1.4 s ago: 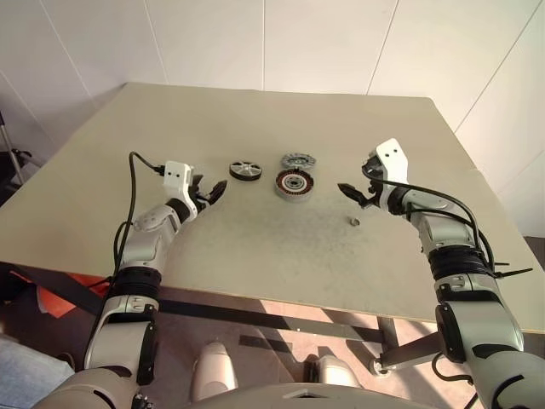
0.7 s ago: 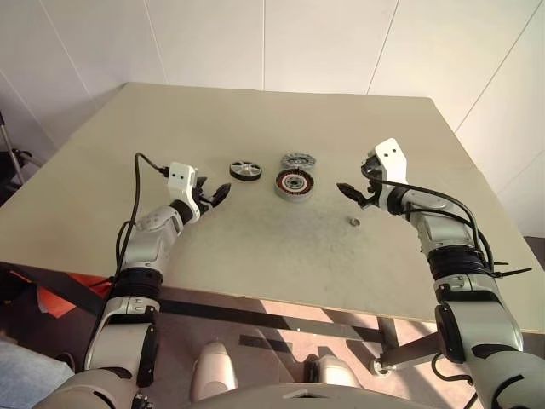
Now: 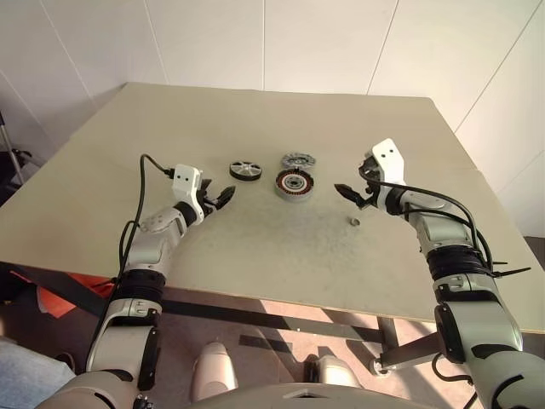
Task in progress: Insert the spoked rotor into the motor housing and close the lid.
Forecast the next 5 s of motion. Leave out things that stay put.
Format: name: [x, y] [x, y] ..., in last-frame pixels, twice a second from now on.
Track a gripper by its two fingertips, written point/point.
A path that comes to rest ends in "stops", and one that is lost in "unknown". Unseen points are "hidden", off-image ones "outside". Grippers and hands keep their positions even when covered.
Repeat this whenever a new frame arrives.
motor housing with copper windings: [294, 185] [294, 185] [294, 185] [294, 185] [294, 185] [294, 185] [292, 185] [299, 187] [306, 191] [307, 199] [307, 200]
round silver lid: [298, 161] [298, 161] [298, 161] [298, 161] [298, 161] [298, 161] [296, 161] [301, 163] [307, 166] [318, 174] [318, 174]
left gripper: [235, 187]/[211, 179] [236, 189]/[212, 181] [236, 191]/[212, 184] [238, 192]/[214, 185] [239, 193]/[215, 186] [239, 194]/[214, 187] [238, 194]/[214, 187] [240, 194]/[216, 187] [244, 196]/[219, 189] stops
right gripper: [334, 185]/[362, 168] [317, 191]/[340, 173] [301, 197]/[318, 178] [288, 204]/[301, 183] [287, 209]/[294, 185] [285, 201]/[289, 183] [286, 197]/[289, 182] [294, 200]/[298, 184] [305, 212]/[310, 199] [299, 217]/[305, 200] [299, 215]/[306, 198]

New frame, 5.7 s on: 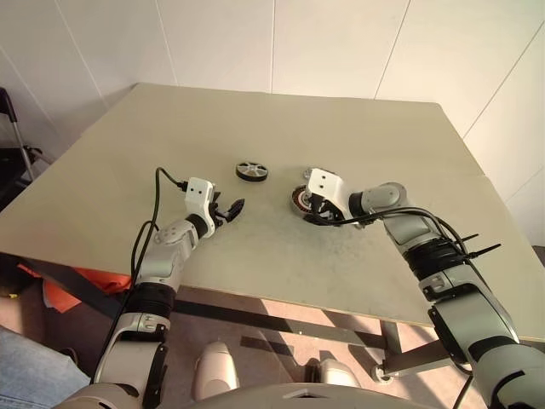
motor housing with copper windings: [310, 202] [310, 203] [310, 206] [306, 213] [303, 219] stops
round silver lid: [320, 176] [318, 176] [316, 176] [312, 183] [308, 189] stops
left gripper: [244, 199]/[221, 192] [245, 200]/[221, 193] [245, 201]/[222, 193] [246, 202]/[223, 194] [246, 203]/[223, 195] [248, 204]/[225, 197] [252, 206]/[230, 197] stops
right gripper: [303, 218]/[308, 201] [304, 219]/[309, 202] [305, 222]/[310, 205] [302, 226]/[307, 206] [296, 226]/[303, 202] [314, 213]/[332, 194] [347, 227]/[361, 215] [349, 223]/[355, 217] [324, 215]/[330, 209] [293, 222]/[298, 216] [294, 221]/[300, 215]

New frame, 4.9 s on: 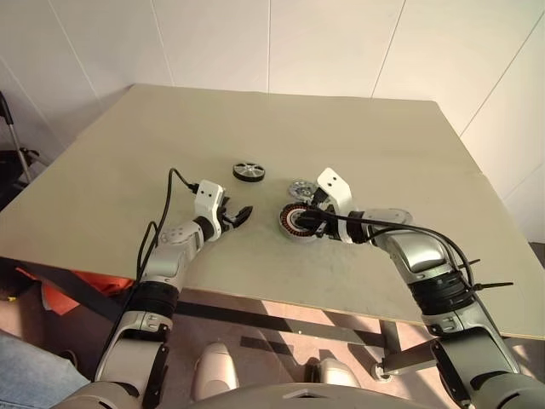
right gripper: [295, 222]/[300, 216] [294, 221]/[299, 215] [293, 219]/[298, 215] [295, 213]/[300, 209] [295, 215]/[300, 211] [295, 217]/[300, 213] [297, 213]/[301, 208] [295, 199]/[299, 195] [294, 194]/[298, 191] [293, 217]/[298, 213] [296, 200]/[301, 197]

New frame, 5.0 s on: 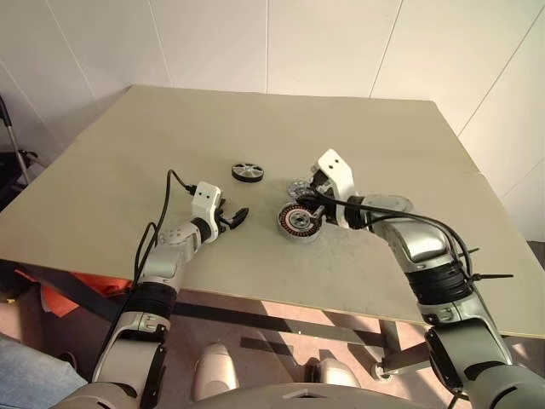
motor housing with copper windings: [299, 222] [299, 222] [299, 222] [299, 222] [300, 222] [301, 222] [304, 224] [307, 228] [311, 231] stops
spoked rotor: [248, 172] [248, 172] [248, 172] [248, 172] [249, 172] [249, 172] [261, 179] [279, 190] [298, 201] [306, 208] [311, 218]
small metal ring: [300, 221] hidden hidden hidden hidden [301, 221] [304, 223] [308, 226] [312, 229] hidden hidden
left gripper: [248, 208]/[226, 199] [248, 208]/[226, 199] [248, 207]/[226, 199] [248, 202]/[229, 195] [249, 188]/[236, 186] [250, 174]/[244, 177] [257, 181]/[253, 186] [274, 193]/[269, 198] [290, 204]/[285, 210] [298, 210]/[292, 216] [302, 219]/[295, 225]
right gripper: [296, 200]/[301, 197] [295, 219]/[300, 215] [295, 220]/[300, 215] [295, 214]/[300, 211] [297, 202]/[302, 199] [300, 190]/[304, 186] [323, 188]/[328, 184] [358, 190]/[363, 187] [393, 193]/[398, 189] [399, 196]/[404, 191] [397, 196]/[402, 192]

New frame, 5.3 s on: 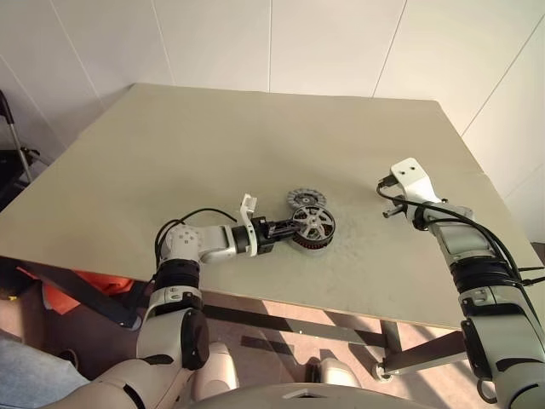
motor housing with copper windings: [312, 233] [307, 234] [303, 234] [303, 234] [303, 234] [303, 234] [303, 234] [307, 234] [307, 228] [291, 215] [282, 208]
round silver lid: [307, 199] [307, 201] [308, 202] [308, 202] [308, 202] [308, 202] [308, 202] [330, 203] hidden [321, 223] [322, 224]
spoked rotor: [313, 224] [309, 227] [304, 230] [304, 232] [304, 233] [304, 233] [304, 233] [307, 232] [307, 226] [291, 212] [282, 204]
left gripper: [304, 224]/[297, 230] [301, 220]/[294, 230] [296, 216]/[290, 229] [285, 198]/[279, 208] [271, 185]/[266, 194] [263, 183]/[259, 191] [261, 188]/[256, 195] [259, 189]/[255, 195] [257, 191]/[254, 197] [247, 194]/[244, 200] [244, 193]/[241, 198]
right gripper: [396, 197]/[401, 193] [388, 190]/[393, 186] [369, 174]/[374, 170] [337, 196]/[341, 193] [311, 215]/[315, 212] [314, 237]/[318, 227] [320, 254]/[324, 236] [317, 256]/[322, 239] [310, 247]/[315, 236] [292, 216]/[296, 210] [287, 196]/[290, 192]

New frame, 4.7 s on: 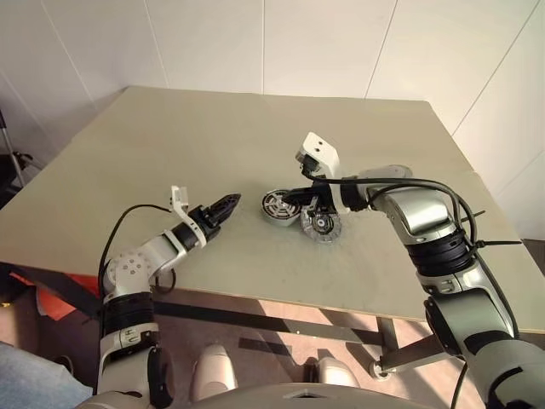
motor housing with copper windings: [281, 208] [283, 208] [284, 209] [285, 209] [281, 204] [281, 205] [282, 207] [281, 203] [280, 197] stops
round silver lid: [321, 223] [323, 225] [323, 226] [323, 226] [315, 217] [316, 218] [318, 221] [319, 215] [320, 200] [321, 195] [323, 194]
spoked rotor: [281, 204] [283, 204] [285, 205] [286, 205] [281, 199] [281, 201] [282, 203] [281, 200] [280, 193] stops
left gripper: [240, 195]/[238, 200] [246, 191]/[244, 197] [267, 194]/[256, 190] [271, 203]/[260, 197] [268, 207]/[257, 199] [268, 208]/[257, 201] [269, 210]/[259, 203] [270, 212]/[259, 204] [269, 214]/[257, 206] stops
right gripper: [282, 199]/[286, 195] [290, 194]/[292, 190] [325, 223]/[328, 226] [337, 233]/[340, 238] [324, 227]/[329, 232] [322, 225]/[327, 234] [321, 226]/[331, 239] [320, 215]/[332, 233] [322, 194]/[333, 213] [325, 185]/[335, 206] [327, 182]/[337, 204]

